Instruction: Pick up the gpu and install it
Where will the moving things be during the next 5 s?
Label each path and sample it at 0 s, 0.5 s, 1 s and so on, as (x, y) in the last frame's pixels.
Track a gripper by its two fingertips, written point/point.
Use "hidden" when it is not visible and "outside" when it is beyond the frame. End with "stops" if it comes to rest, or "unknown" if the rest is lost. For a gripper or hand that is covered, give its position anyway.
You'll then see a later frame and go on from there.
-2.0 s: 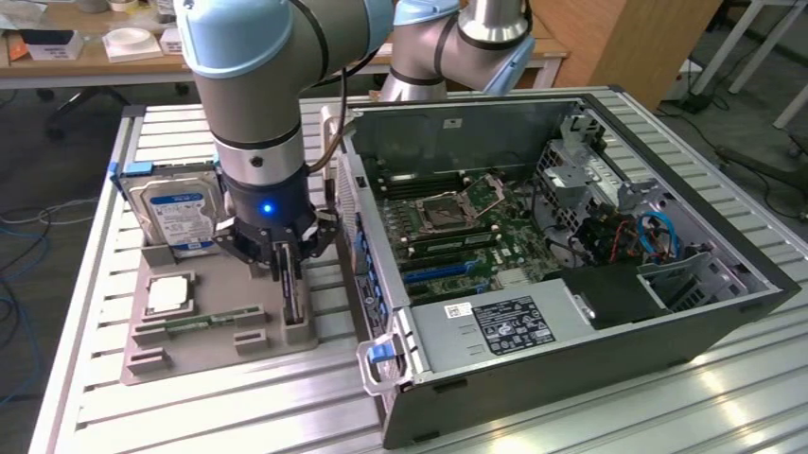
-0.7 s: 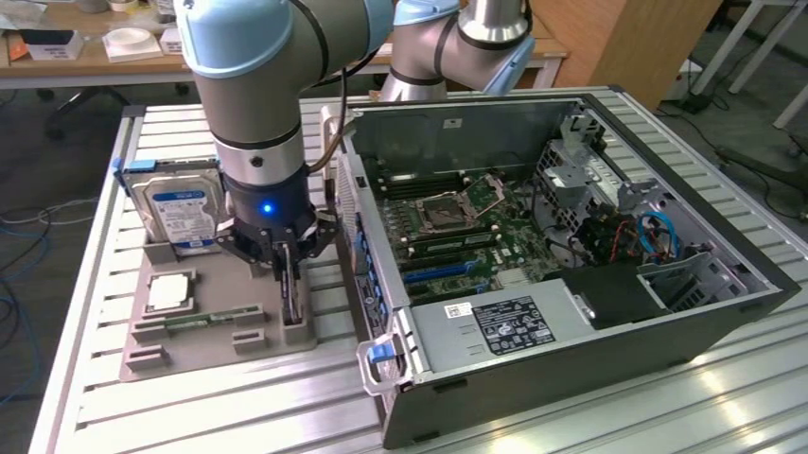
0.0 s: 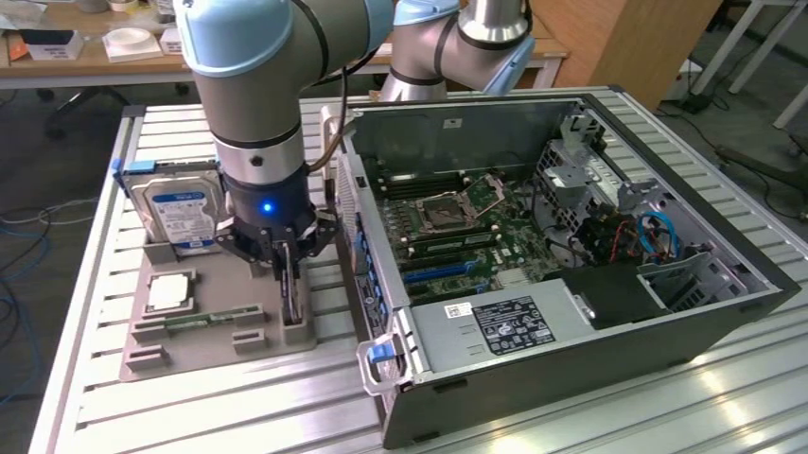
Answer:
graphics card: (288, 279) (286, 273) (283, 268) (281, 262) (279, 256) (277, 251) (276, 246) (276, 242) (275, 238) (274, 234) (274, 230)
gripper: (296, 276)/(282, 278) (294, 270)/(280, 271) (291, 264)/(277, 265) (289, 256)/(274, 257) (287, 249)/(272, 250) (286, 245)/(271, 246) (286, 242)/(271, 244) (285, 238)/(270, 240) (284, 234)/(269, 235) (284, 230)/(268, 232) (283, 225)/(267, 226)

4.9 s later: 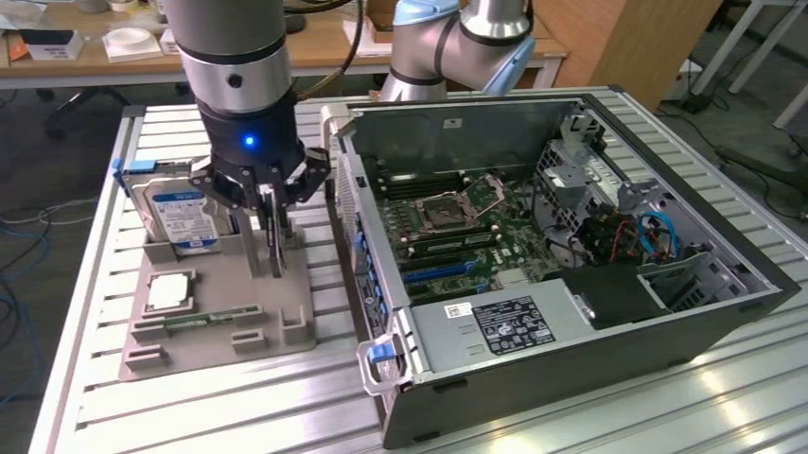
graphics card: (274, 231) (273, 225) (272, 219) (271, 213) (269, 207) (269, 201) stops
gripper: (283, 226)/(268, 228) (282, 222)/(267, 223) (281, 219)/(266, 221) (280, 214)/(264, 216) (279, 205)/(263, 207) (277, 197)/(261, 199) stops

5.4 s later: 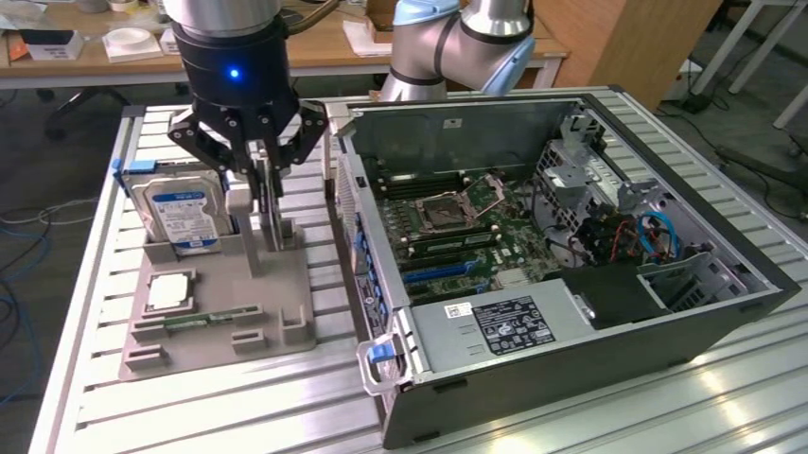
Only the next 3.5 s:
graphics card: (268, 195) (267, 193) (265, 186) (264, 175) (261, 161) (259, 150) stops
gripper: (277, 196)/(260, 198) (277, 195)/(260, 197) (276, 192)/(258, 194) (274, 182)/(256, 184) (273, 171)/(254, 173) (271, 160)/(252, 162) stops

